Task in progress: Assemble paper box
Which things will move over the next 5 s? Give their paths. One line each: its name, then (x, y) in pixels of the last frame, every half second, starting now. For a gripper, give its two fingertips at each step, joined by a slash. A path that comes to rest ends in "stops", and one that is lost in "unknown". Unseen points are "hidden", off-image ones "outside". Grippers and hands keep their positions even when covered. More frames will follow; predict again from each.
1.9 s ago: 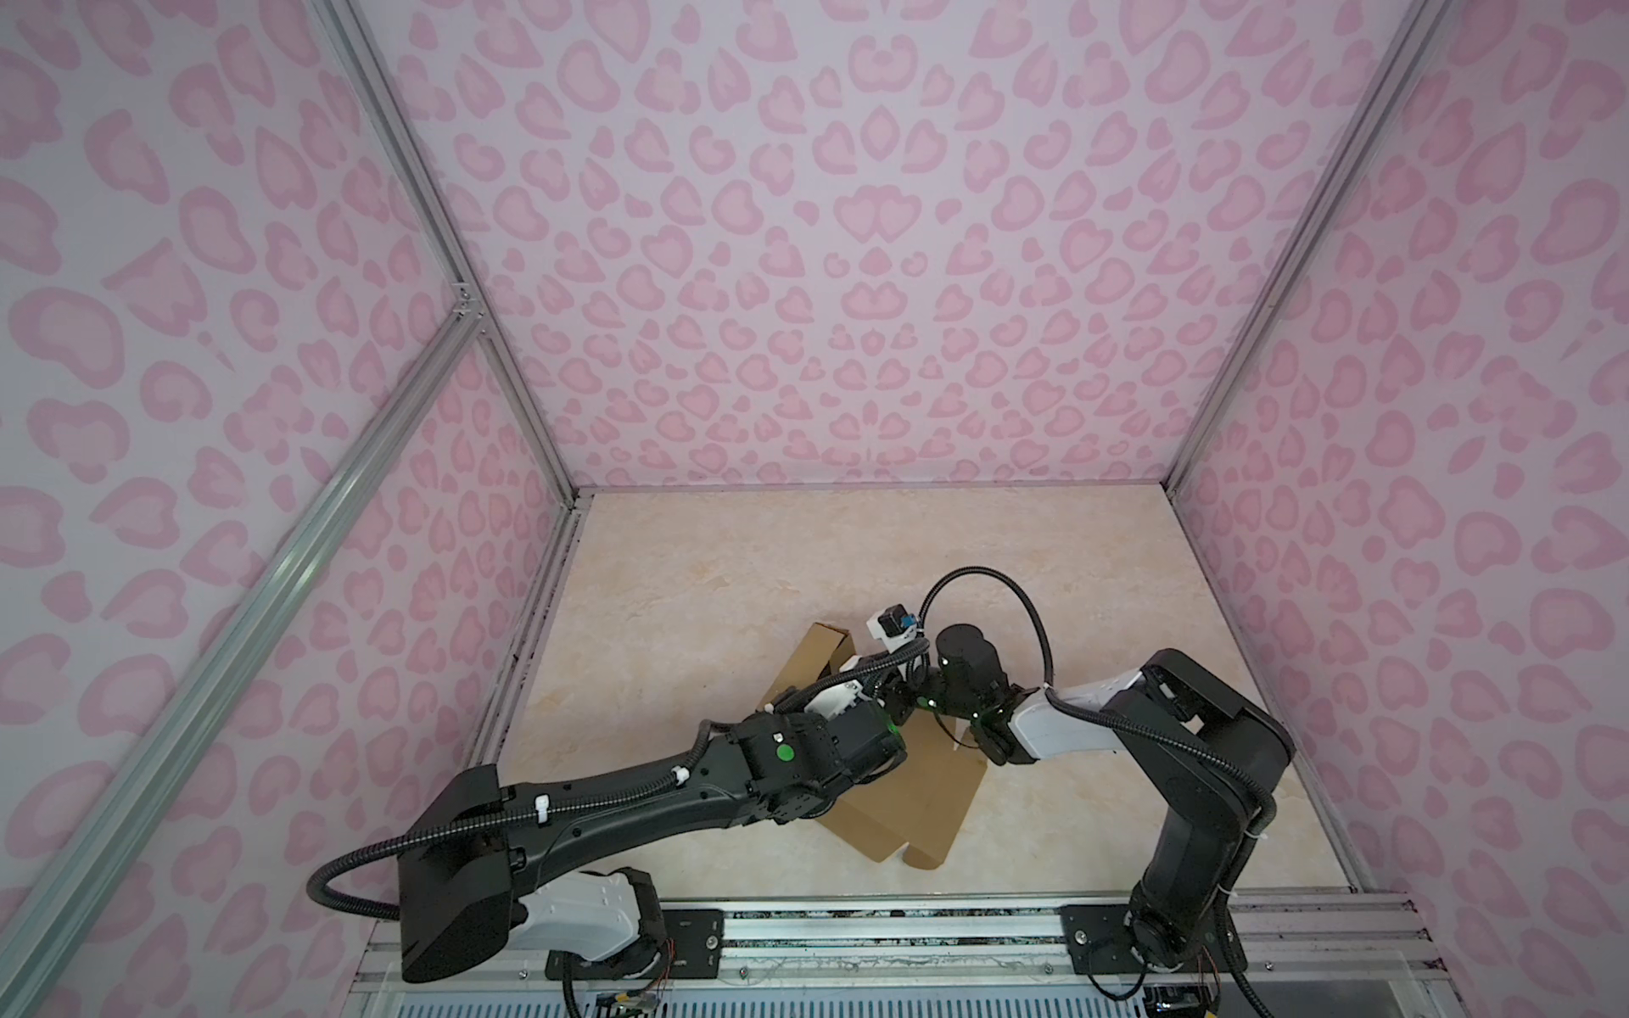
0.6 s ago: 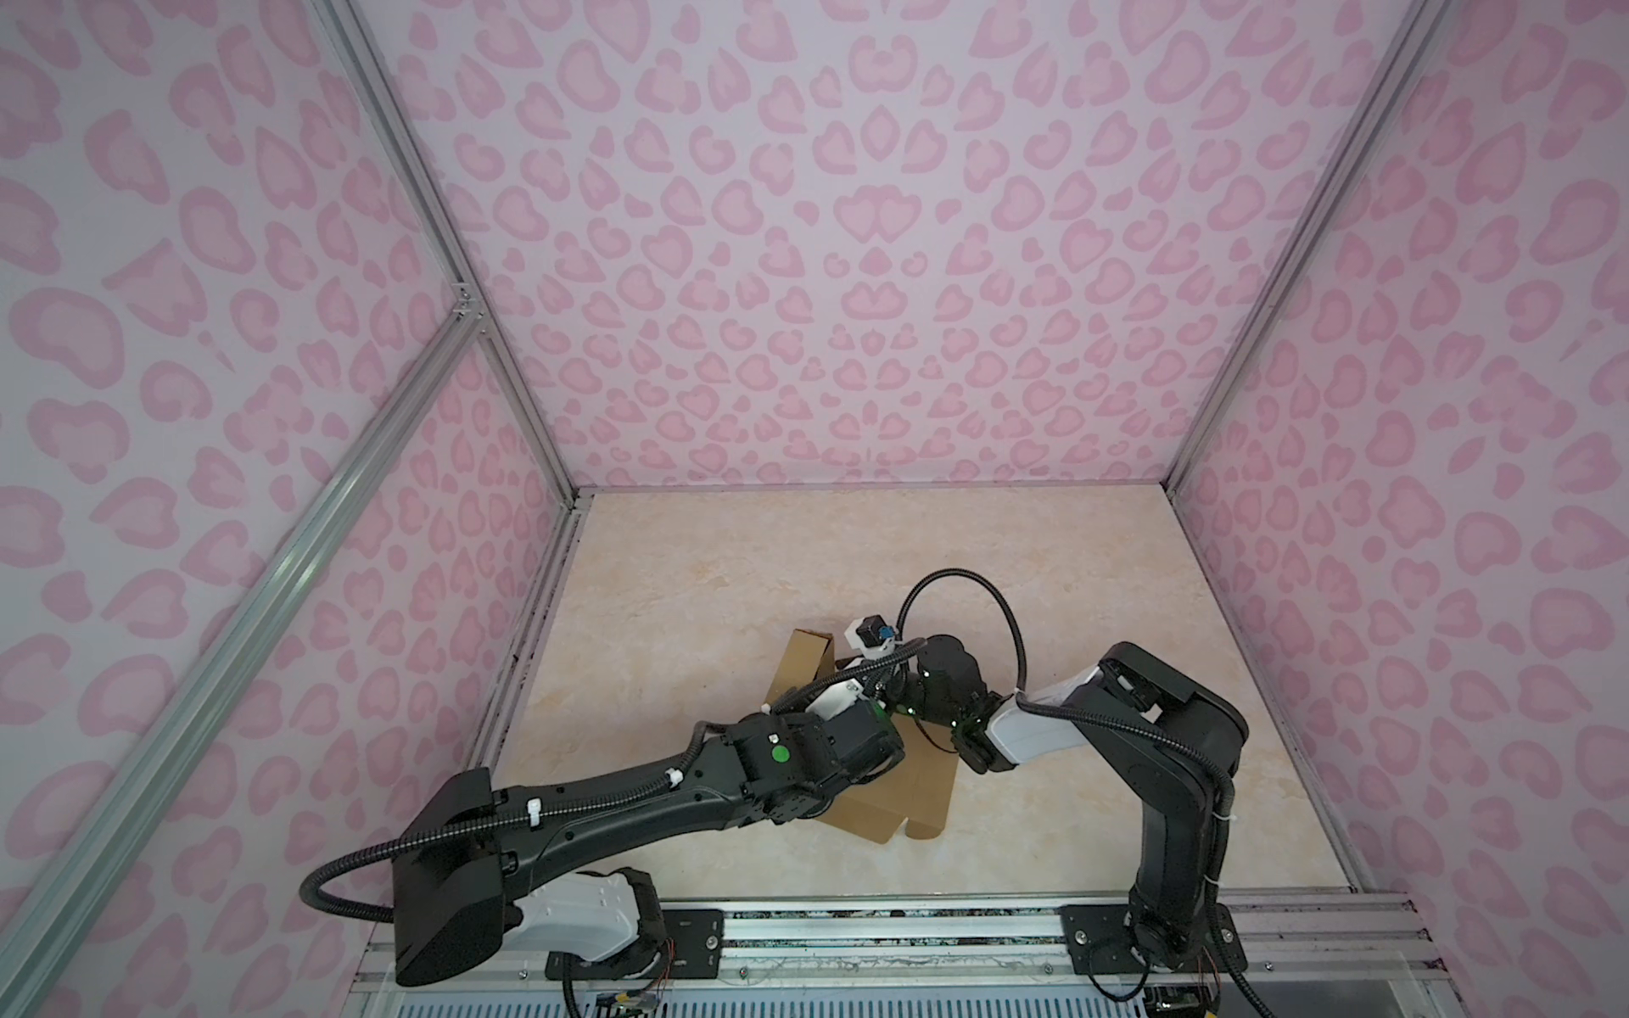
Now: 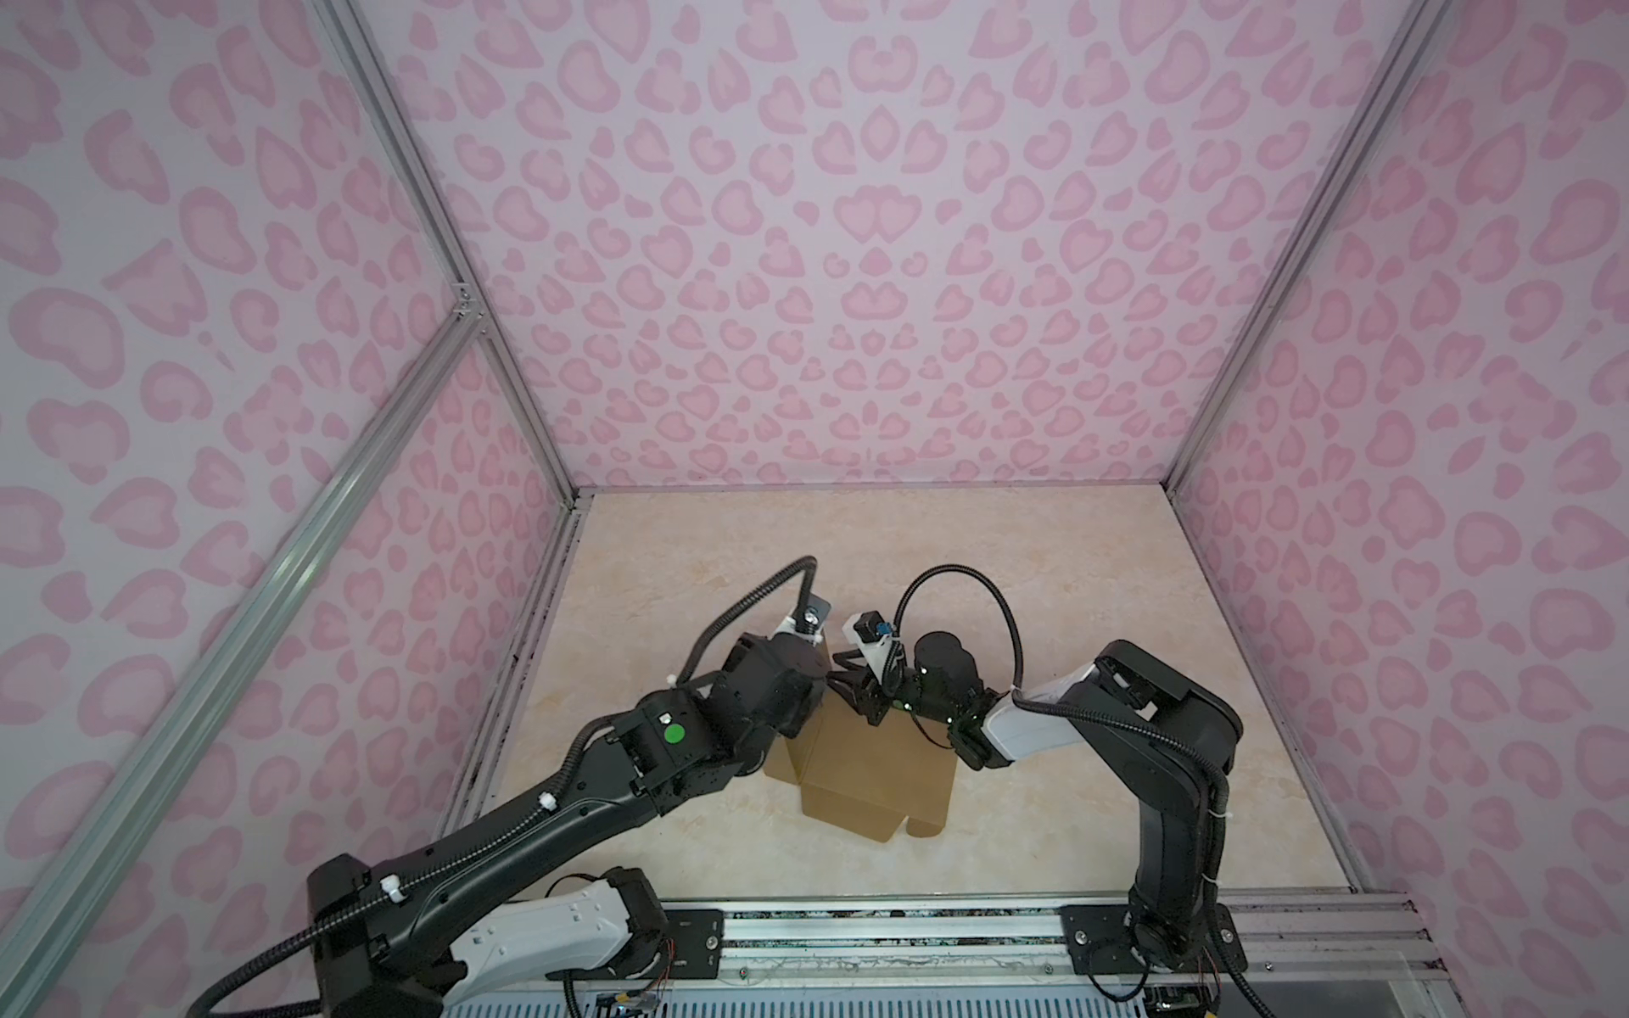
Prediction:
robot's left gripper: (765, 641)/(807, 664) (688, 597)/(734, 591) (729, 635)/(769, 625) (764, 635)/(801, 623) (790, 649)/(824, 639) (796, 661)/(830, 653) (743, 622)/(790, 610) (712, 686)/(776, 674) (713, 742)/(789, 742) (746, 790)/(824, 788) (753, 833)/(828, 807)
robot's right gripper: (821, 675)/(833, 659) (821, 668)/(833, 653) (824, 662)/(835, 648) (825, 672)/(836, 658) (821, 679)/(832, 663) (821, 694)/(832, 678) (818, 697)/(828, 681) (833, 689)/(847, 671) (870, 693)/(891, 675) (902, 719)/(925, 703) (922, 723)/(945, 707)

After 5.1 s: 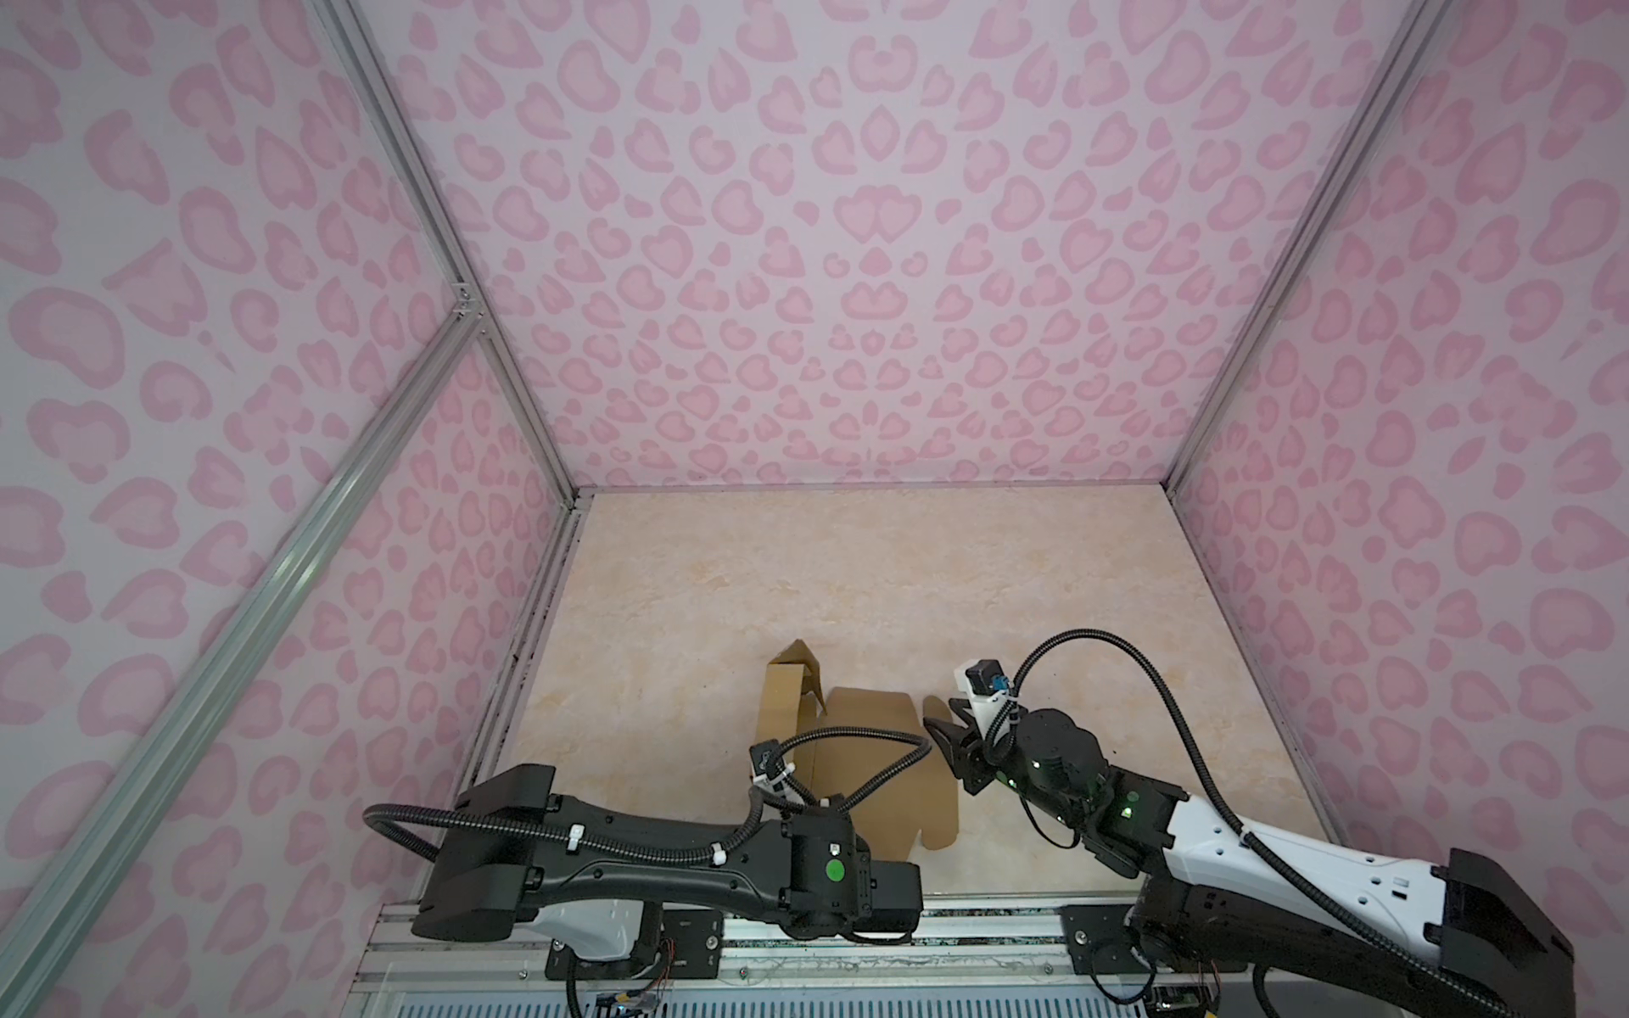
brown cardboard box: (855, 761) (842, 765) (828, 770) (814, 774) (794, 810) (794, 812) (804, 797) stops
robot's left gripper: (745, 834)/(818, 809) (730, 816)/(799, 797) (722, 795)/(770, 787) (703, 779)/(734, 774) (694, 763)/(708, 761) (705, 743)/(716, 742) (719, 732)/(725, 731) stops
robot's right gripper: (924, 722)/(947, 705) (932, 721)/(955, 704) (933, 719)/(956, 703) (932, 720)/(954, 702) (930, 721)/(953, 704) (905, 741)/(935, 718) (884, 709)/(912, 686) (867, 668)/(897, 653) (851, 704)/(879, 682) (846, 720)/(870, 696) (842, 727)/(864, 702)

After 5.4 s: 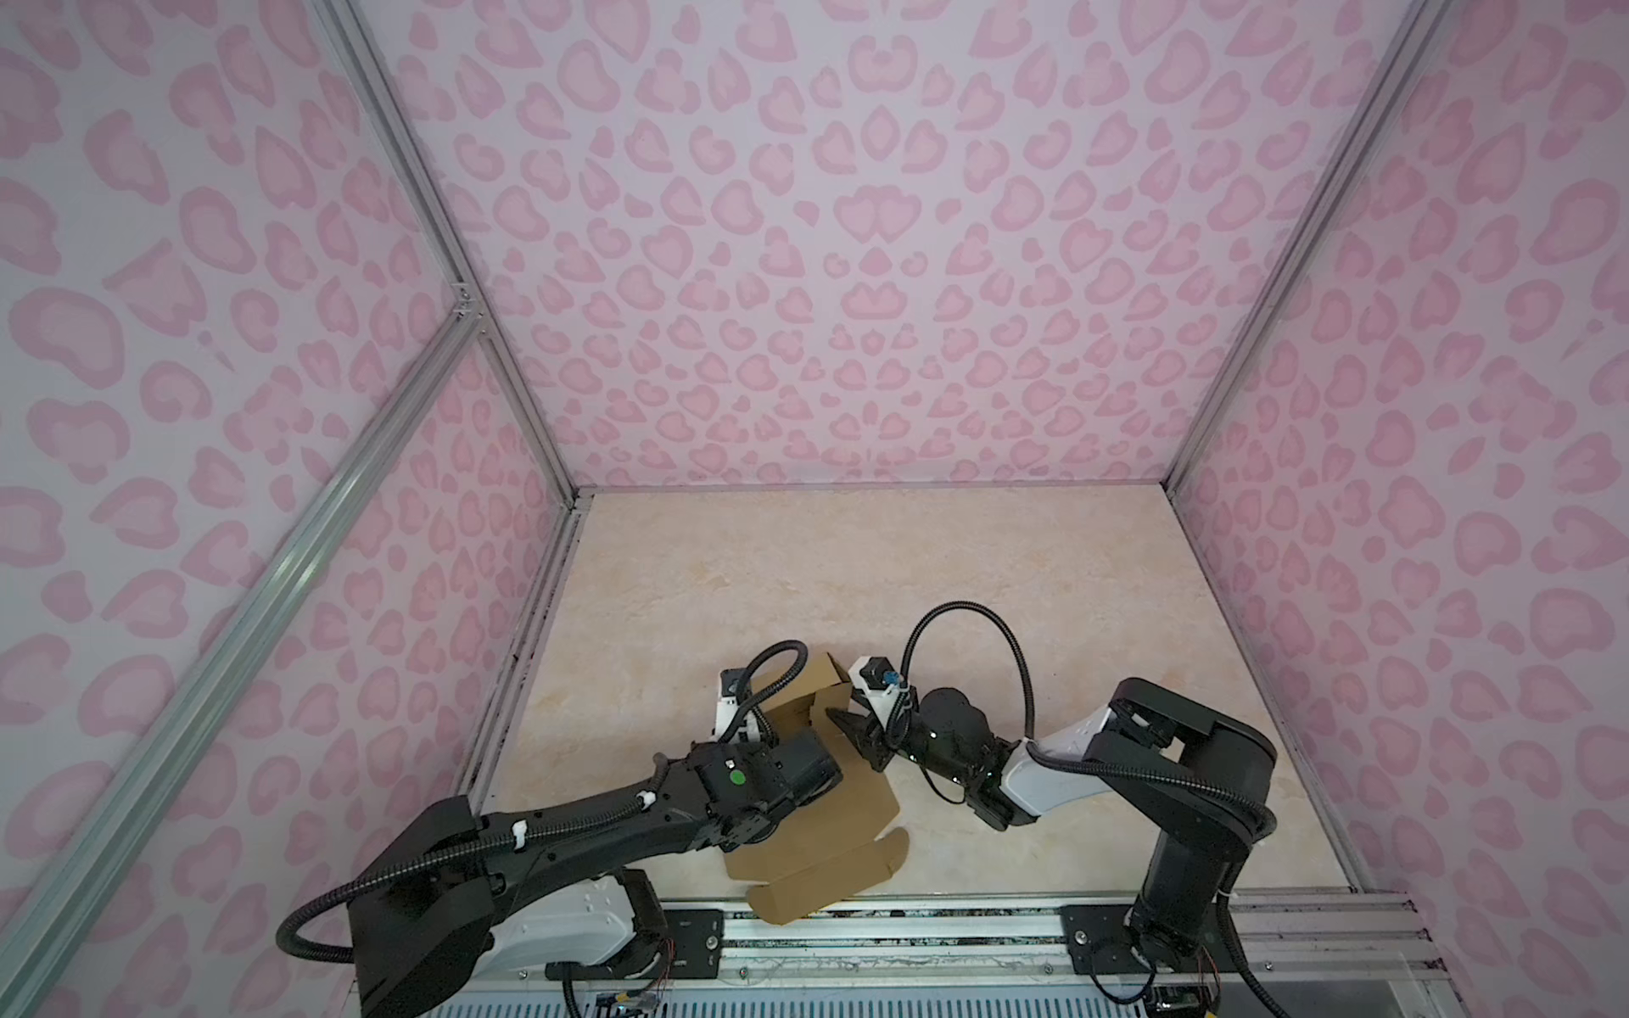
brown cardboard box: (807, 789) (809, 790) (811, 791) (821, 787) (833, 782) (844, 781) (853, 782) (853, 784) (855, 781) (901, 794) (928, 816)
robot's left gripper: (723, 727)/(727, 727) (722, 727)/(725, 727) (721, 729)/(724, 728) (729, 724)/(732, 723) (736, 723)/(750, 721) (733, 718)/(766, 712) (728, 716)/(766, 709) (726, 716)/(764, 709) (717, 712)/(758, 704) (696, 711)/(740, 703) (708, 719)/(753, 712)
robot's right gripper: (829, 710)/(845, 691) (816, 697)/(828, 685) (825, 708)/(836, 700) (837, 684)/(838, 683) (853, 689)/(854, 688) (869, 686)/(870, 685) (870, 684)/(871, 684) (871, 687)/(875, 685) (881, 679)/(882, 678) (927, 691)/(929, 690) (947, 714)/(948, 713)

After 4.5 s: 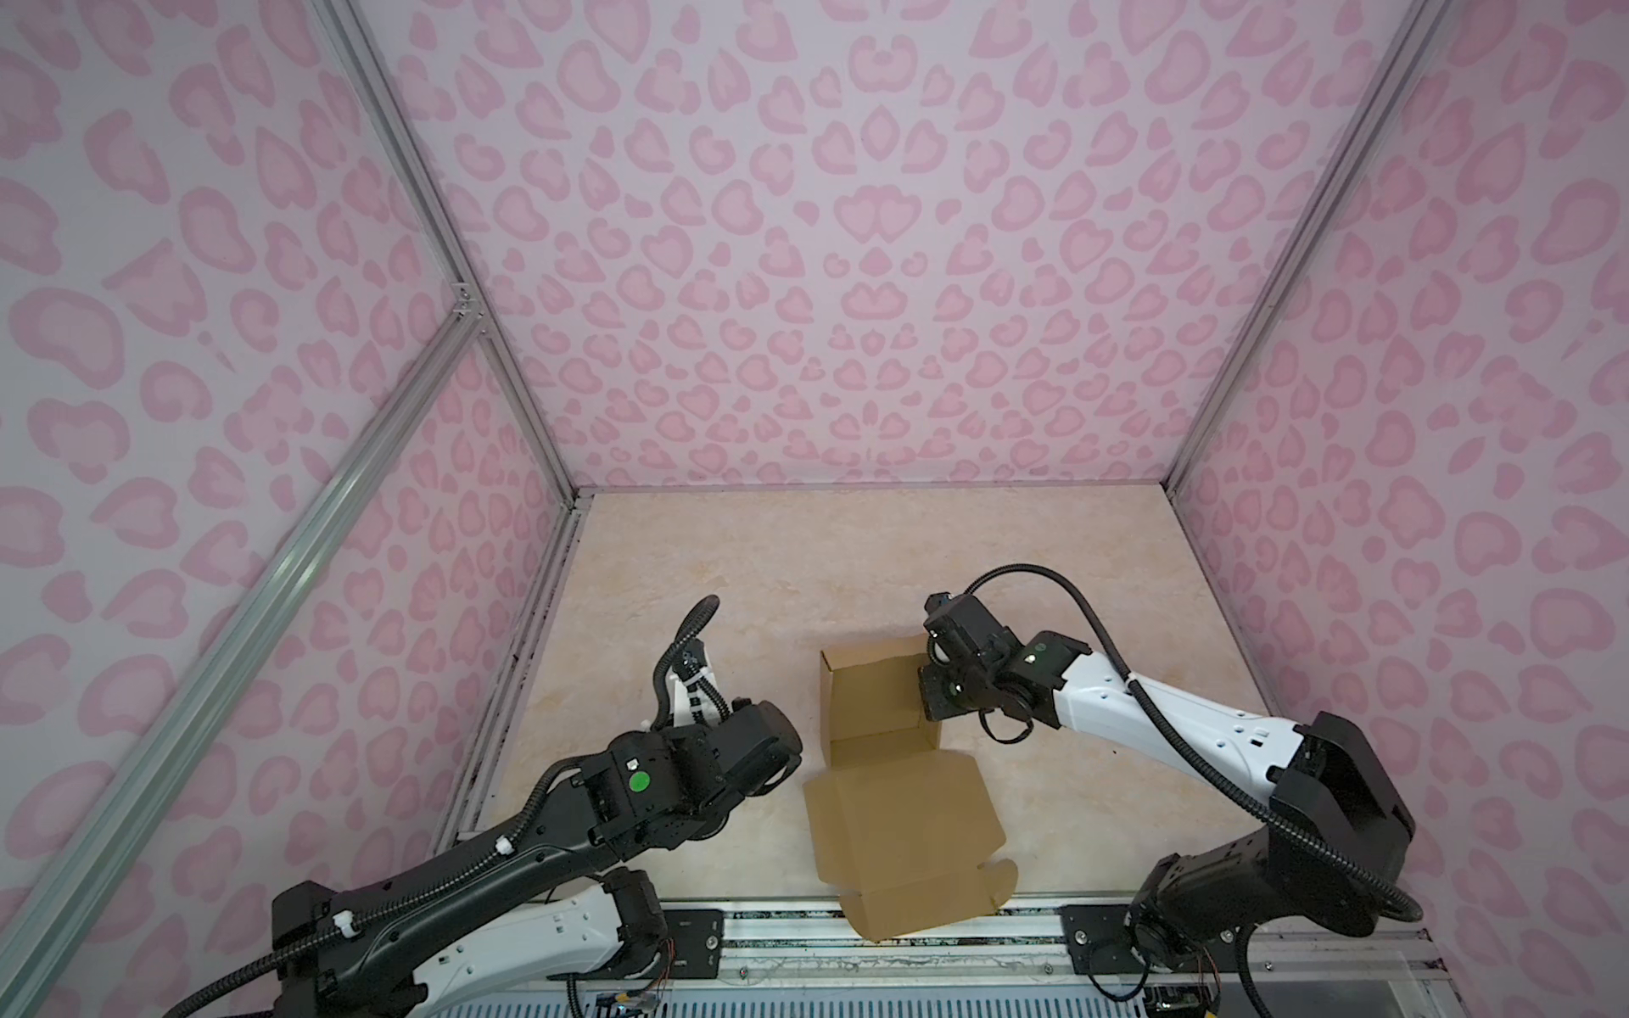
brown cardboard box: (901, 794) (928, 816) (937, 828) (947, 840) (935, 816) (893, 753) (892, 760) (891, 763) (881, 761) (866, 753) (868, 746)
robot's left gripper: (696, 711)/(740, 703) (708, 719)/(753, 712) (722, 726)/(767, 721) (725, 732)/(771, 727) (731, 735)/(777, 731) (735, 739)/(782, 735) (740, 709)/(784, 700) (778, 711)/(820, 703) (777, 711)/(817, 701) (770, 731)/(811, 720) (756, 771)/(795, 753)
robot's right gripper: (927, 691)/(929, 690) (947, 714)/(948, 713) (942, 732)/(947, 730) (924, 720)/(942, 711) (905, 705)/(924, 693) (906, 643)/(931, 631) (988, 713)/(1016, 706) (1025, 759)/(1053, 759) (945, 817)/(968, 818) (921, 781)/(942, 787) (943, 708)/(962, 717)

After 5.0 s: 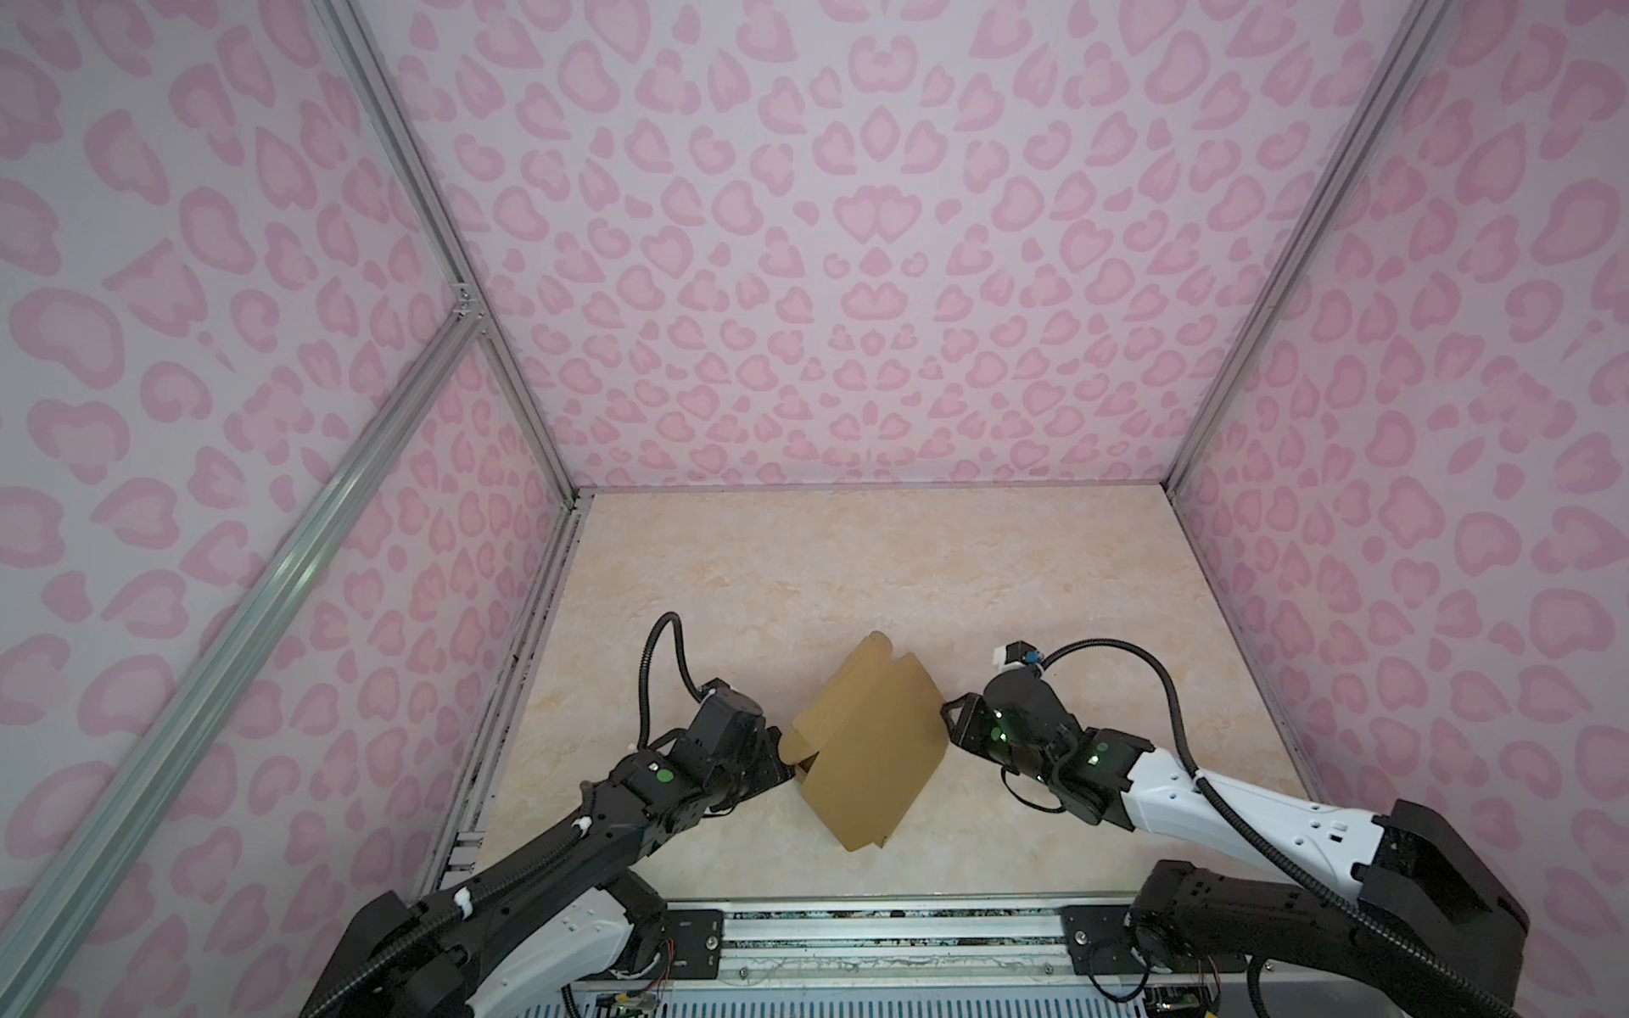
brown cardboard box: (868, 746) (868, 746) (868, 746) (868, 746) (864, 740) (812, 691) (789, 702) (779, 725) stops
robot's left gripper: (756, 771)/(795, 753) (724, 732)/(776, 719) (796, 666)/(843, 685) (817, 681)/(843, 693) (830, 691)/(832, 691) (801, 647)/(802, 646) (773, 658)/(775, 656) (775, 667)/(794, 642) (705, 627)/(754, 568) (613, 640)/(678, 588) (603, 650)/(673, 605)
robot's right gripper: (943, 708)/(962, 717) (949, 722)/(969, 727) (950, 739)/(971, 741) (965, 740)/(985, 742) (966, 744)/(987, 744) (978, 724)/(999, 725) (941, 709)/(964, 703) (915, 750)/(934, 735) (867, 795)/(890, 768) (830, 778)/(855, 752) (819, 782)/(842, 759)

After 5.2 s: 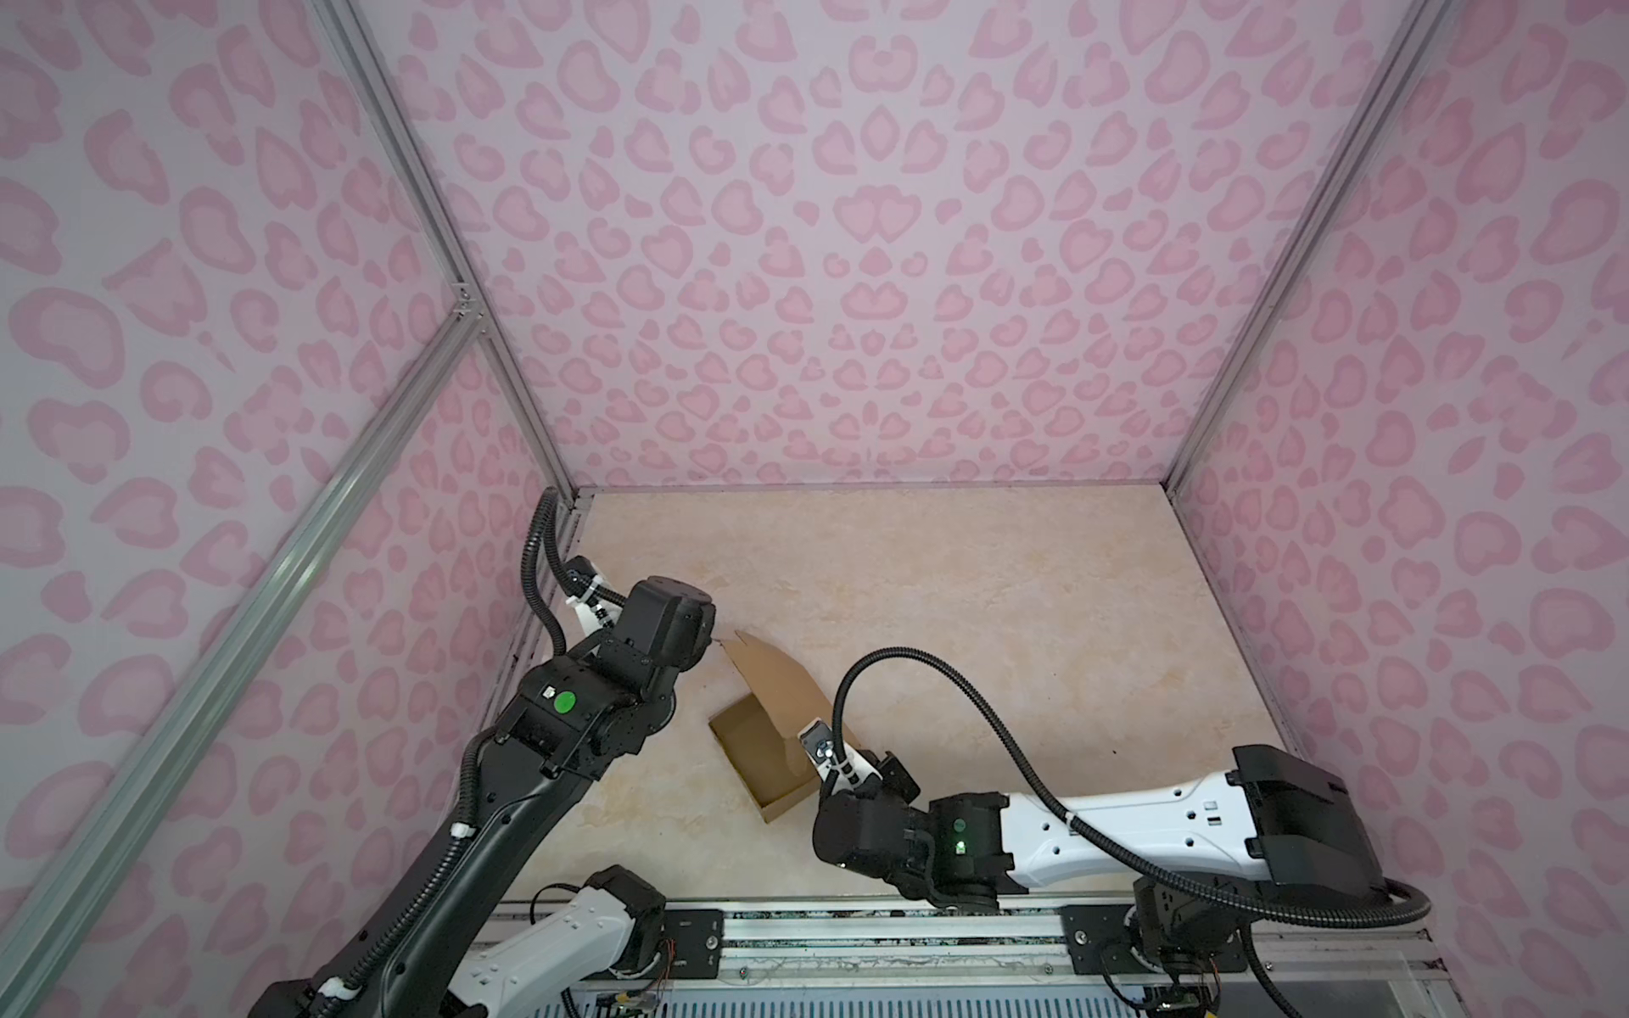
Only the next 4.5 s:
brown cardboard box: (779, 725) (812, 720) (817, 727) (822, 734) (825, 738) (825, 738) (824, 736) (825, 722) (836, 700) (843, 702)
robot's left gripper: (599, 652)/(670, 607) (609, 680)/(680, 641) (622, 743)/(690, 708) (636, 743)/(699, 710) (638, 755)/(700, 721) (644, 748)/(706, 718) (649, 739)/(711, 711) (644, 718)/(708, 691) (616, 703)/(681, 675) (688, 633)/(744, 627)
robot's right gripper: (827, 766)/(844, 751) (900, 702)/(910, 696) (902, 685)/(913, 677) (918, 673)/(931, 667) (910, 739)/(924, 724) (899, 698)/(915, 683) (881, 692)/(890, 681) (884, 672)/(884, 671) (907, 667)/(907, 666) (914, 673)/(914, 673)

